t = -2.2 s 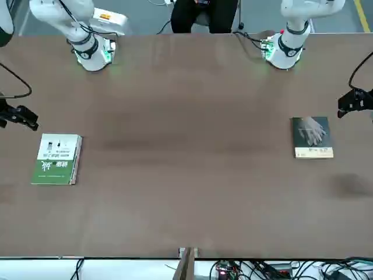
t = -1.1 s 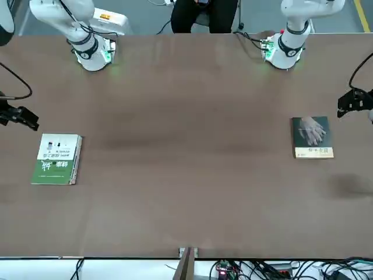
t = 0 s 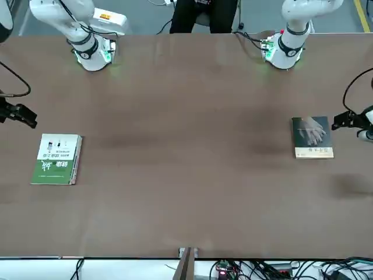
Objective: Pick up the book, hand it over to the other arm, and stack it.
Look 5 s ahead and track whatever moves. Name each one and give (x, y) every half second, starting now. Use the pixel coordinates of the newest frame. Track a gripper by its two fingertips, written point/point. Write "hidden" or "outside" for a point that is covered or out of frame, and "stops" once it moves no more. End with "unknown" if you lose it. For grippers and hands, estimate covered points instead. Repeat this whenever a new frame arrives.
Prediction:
left gripper: (37, 123)/(34, 128) (36, 123)/(33, 128) (35, 123)/(33, 128) (35, 123)/(33, 129) (36, 123)/(33, 129) (40, 123)/(38, 127) (43, 122)/(41, 126) (46, 120)/(43, 124) (47, 118)/(45, 123) stops
right gripper: (332, 128)/(340, 128) (329, 127)/(344, 130) (328, 126)/(348, 131) (327, 128)/(345, 135) (327, 129)/(342, 138) (325, 129)/(339, 139) (324, 129)/(337, 139) (323, 128)/(335, 138) (323, 129)/(334, 138) stops

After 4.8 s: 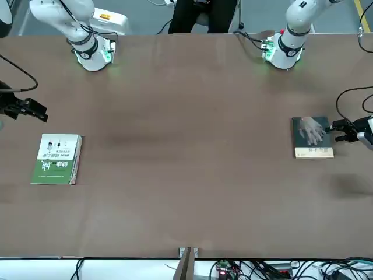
right gripper: (325, 130)/(335, 140) (325, 132)/(334, 142) (324, 134)/(333, 144) (324, 136)/(332, 146) (323, 137)/(332, 148) (323, 137)/(332, 148) (321, 136)/(331, 148) (321, 136)/(330, 148) (321, 138)/(329, 147) (321, 141)/(325, 145) (320, 142)/(323, 144)

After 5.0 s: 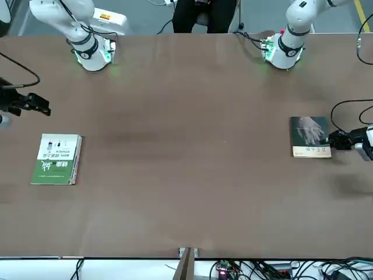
dark book with hands on cover: (310, 137) (310, 137) (309, 136) (309, 135) (307, 135) (301, 135) (282, 132) (263, 128) (239, 126) (222, 126) (208, 130)
left gripper: (51, 111)/(49, 116) (51, 111)/(49, 116) (51, 111)/(49, 116) (50, 110)/(49, 115) (50, 110)/(48, 115) (50, 110)/(48, 115) (50, 110)/(48, 115) (50, 110)/(48, 115) (50, 110)/(48, 115) (53, 109)/(52, 114) (57, 107)/(56, 112)
right gripper: (320, 142)/(323, 144) (320, 141)/(323, 144) (321, 141)/(323, 143) (322, 139)/(323, 141) (319, 139)/(321, 142) (314, 142)/(315, 144) (295, 139)/(297, 142) (278, 138)/(280, 141) (252, 136)/(254, 139) (235, 136)/(236, 139) (221, 139)/(223, 142)

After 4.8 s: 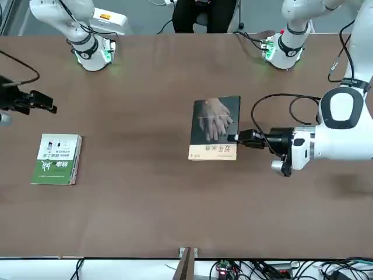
dark book with hands on cover: (214, 128) (198, 133) (176, 134) (165, 133) (153, 133) (146, 131) (141, 130) (136, 128) (134, 127) stops
left gripper: (57, 108)/(55, 113) (58, 106)/(56, 110) (59, 104)/(58, 109) (61, 112)/(60, 117) (63, 120)/(62, 125) (70, 124)/(69, 128) (81, 124)/(81, 128) (92, 124)/(93, 127) (94, 125)/(97, 129) (90, 126)/(95, 131) (91, 128)/(98, 133)
right gripper: (228, 138)/(230, 141) (210, 141)/(212, 144) (188, 141)/(190, 143) (177, 140)/(178, 143) (165, 139)/(167, 142) (157, 137)/(159, 140) (152, 135)/(154, 138) (147, 134)/(148, 137) (144, 133)/(146, 136) stops

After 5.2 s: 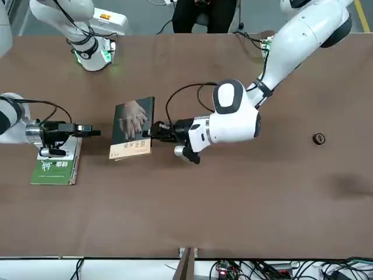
dark book with hands on cover: (132, 128) (133, 128) (133, 129) (133, 129) (134, 130) (134, 131) (135, 132) (135, 132) stops
left gripper: (93, 128)/(101, 134) (100, 132)/(107, 136) (105, 132)/(110, 135) (110, 131)/(114, 135) (114, 130)/(116, 134) (117, 127)/(118, 133) (121, 125)/(120, 133) (125, 125)/(123, 134) (129, 126)/(126, 133) (132, 128)/(129, 132) (130, 127)/(128, 131)
right gripper: (143, 134)/(145, 136) (143, 134)/(145, 136) (143, 134)/(145, 137) (143, 134)/(145, 137) (143, 135)/(145, 137) (144, 136)/(145, 138) (144, 136)/(146, 139) (144, 136)/(146, 139) (145, 136)/(147, 139) (146, 137)/(147, 140) (145, 135)/(152, 142)

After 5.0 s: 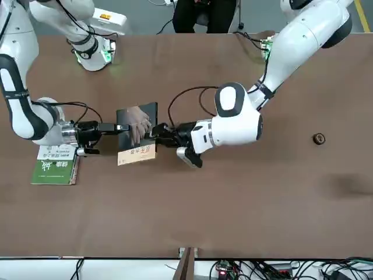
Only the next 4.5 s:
dark book with hands on cover: (137, 134) (125, 137) (106, 139) (82, 138) (67, 138) (57, 139) (53, 139) (49, 140) (45, 144) (41, 147)
left gripper: (130, 127)/(128, 131) (116, 129)/(115, 132) (96, 130)/(95, 133) (72, 129)/(71, 132) (57, 129)/(56, 132) (48, 131)/(46, 134) (43, 132)/(42, 135) (39, 132)/(39, 135) (36, 136)/(35, 139) (32, 139)/(32, 142)
right gripper: (145, 135)/(152, 142) (143, 134)/(153, 143) (149, 137)/(160, 148) (173, 144)/(185, 155) (199, 145)/(205, 155) (225, 146)/(229, 155) (254, 150)/(257, 157) (270, 151)/(272, 157) (277, 146)/(280, 152) (285, 142)/(288, 147)

